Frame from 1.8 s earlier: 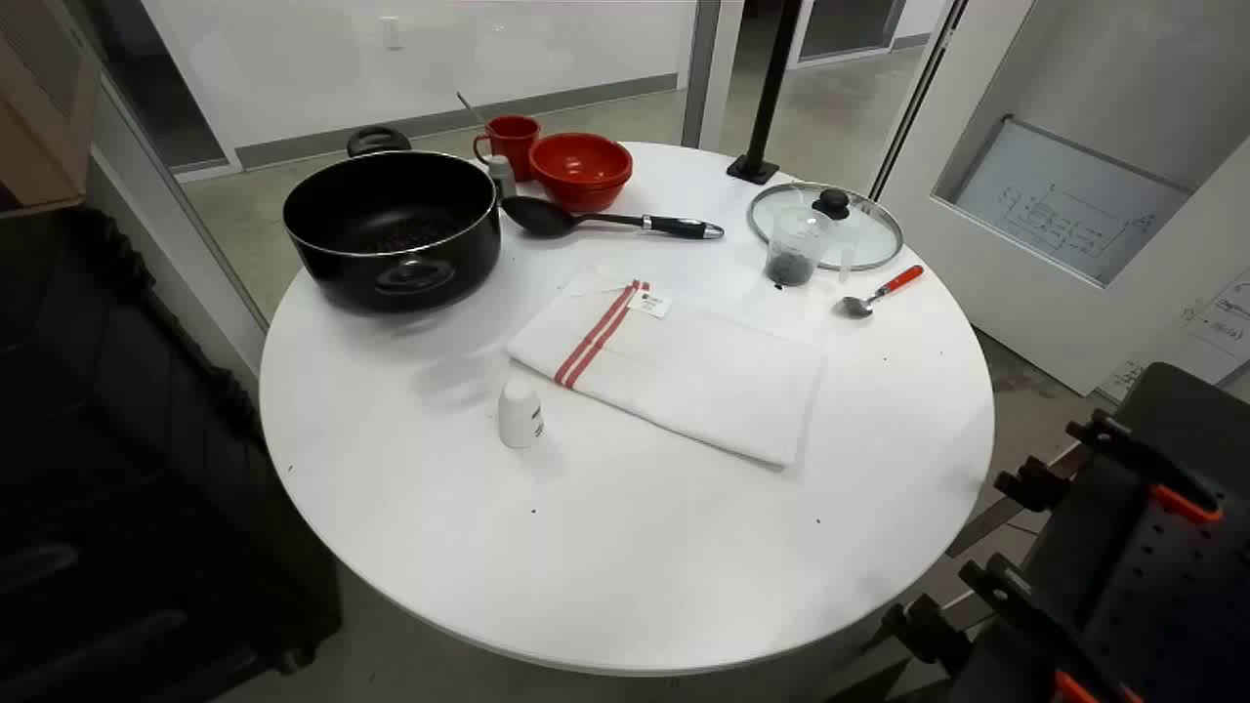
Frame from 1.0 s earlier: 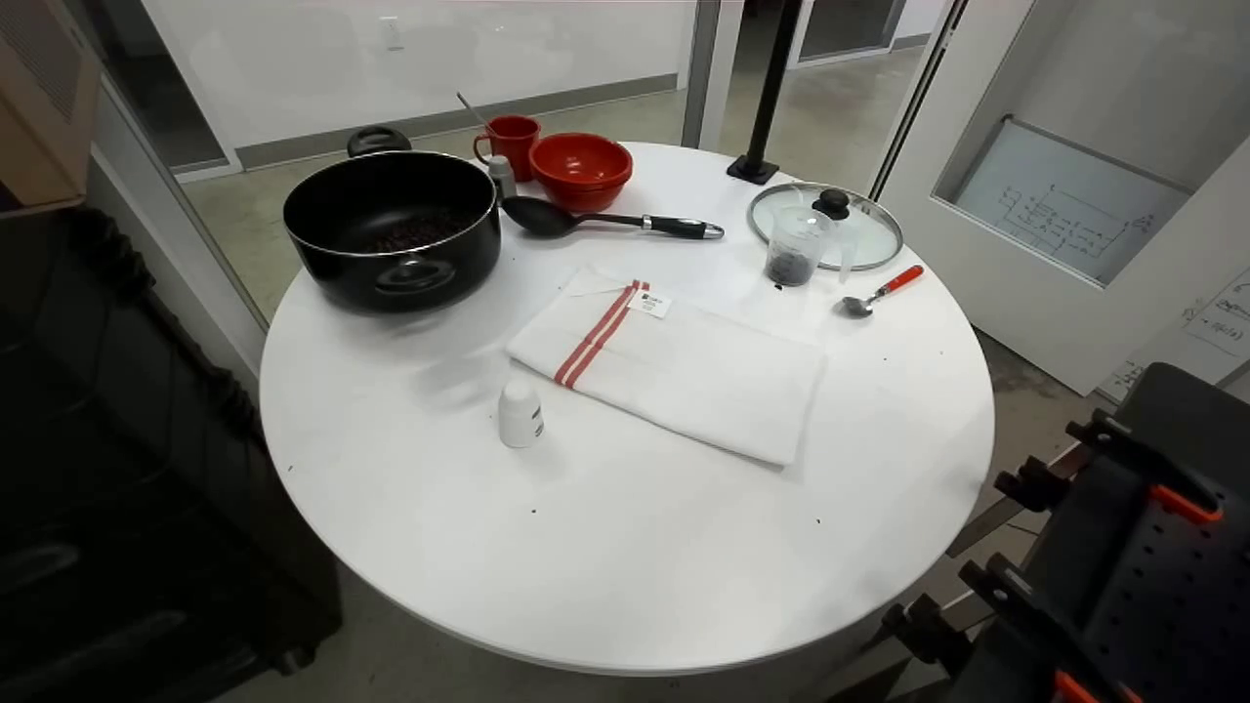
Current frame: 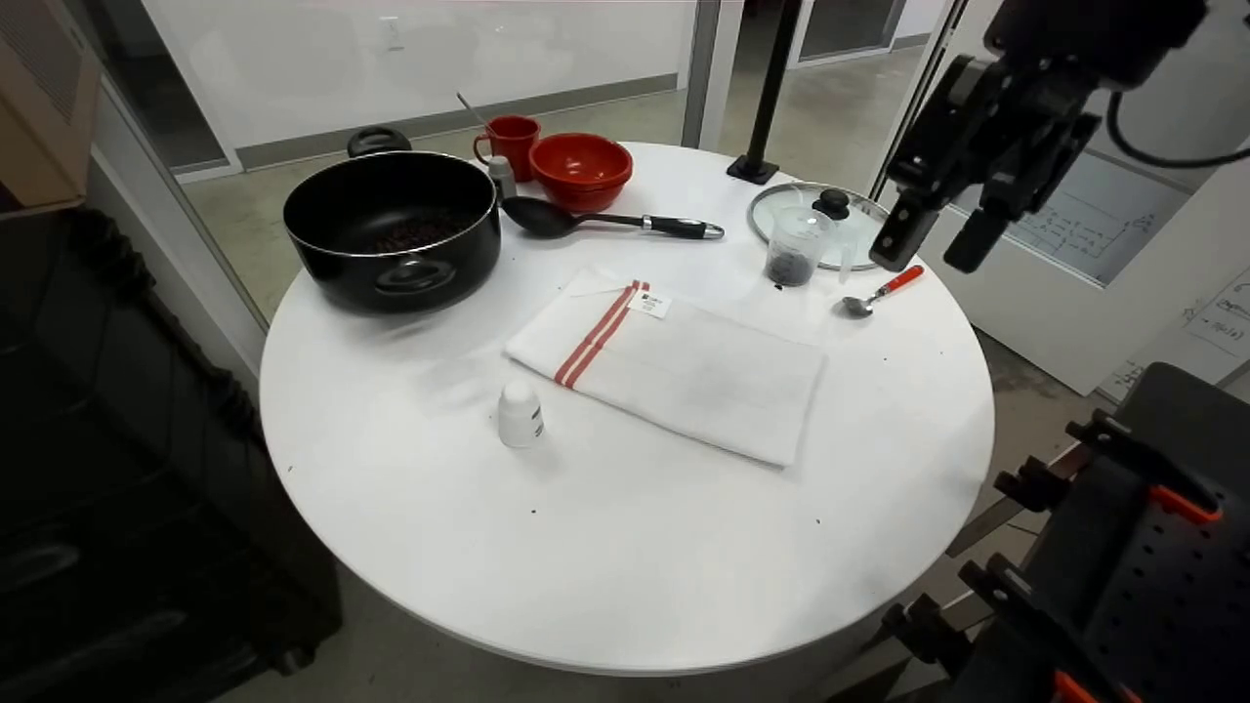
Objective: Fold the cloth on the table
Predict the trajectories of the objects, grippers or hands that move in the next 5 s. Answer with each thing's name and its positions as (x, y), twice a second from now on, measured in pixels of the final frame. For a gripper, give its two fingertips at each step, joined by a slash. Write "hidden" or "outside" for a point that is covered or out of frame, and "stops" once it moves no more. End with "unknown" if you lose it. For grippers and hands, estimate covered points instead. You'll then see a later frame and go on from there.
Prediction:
gripper: (953, 265)/(884, 267) (973, 339)/(914, 337) (958, 247)/(900, 263) (955, 242)/(897, 259) (921, 225)/(857, 231) (896, 238)/(833, 238) (855, 289)/(799, 299) (844, 307)/(793, 315) (836, 321)/(790, 332) (818, 312)/(772, 323) (811, 297)/(764, 306)

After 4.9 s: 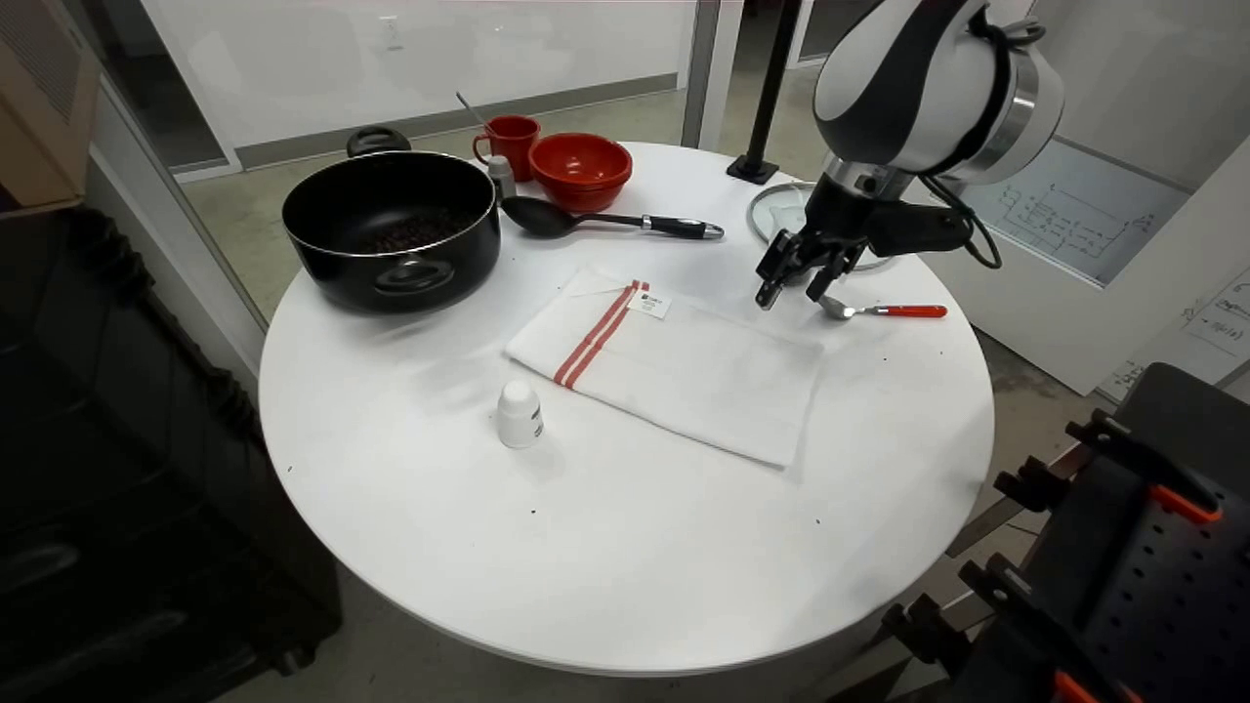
white cloth with red stripes: (670, 365) (670, 365) (670, 365) (670, 365) (672, 364) (680, 361) (706, 362) (757, 362) (741, 315) (689, 278) (689, 281)
gripper: (811, 299)/(764, 308) (814, 288)/(769, 297) (820, 308)/(776, 319) (837, 331)/(796, 344) (826, 339)/(795, 347) (805, 339)/(800, 341) (830, 334)/(827, 334) (885, 317)/(881, 317) (797, 235)/(792, 235) (746, 164)/(741, 163) (758, 185)/(753, 185)

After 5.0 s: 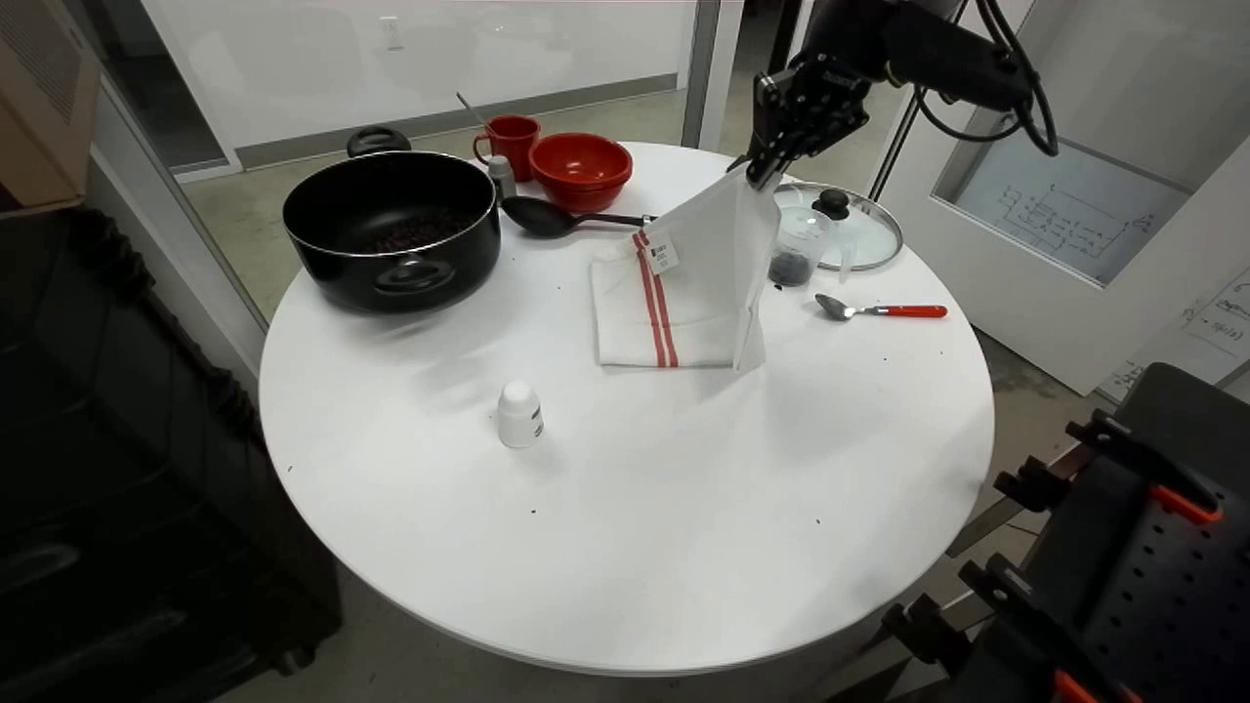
white cloth with red stripes: (689, 281) (680, 285) (676, 292) (673, 299) (669, 305) (670, 304) (670, 298) stops
gripper: (758, 185)/(753, 185) (729, 180)/(723, 180) (731, 200)/(725, 200) (686, 205)/(680, 205) (653, 219)/(648, 220) (680, 225)/(675, 225) (684, 218)/(679, 218) (671, 201)/(666, 200) (675, 204)/(648, 199) (689, 193)/(626, 177) (730, 237)/(659, 234)

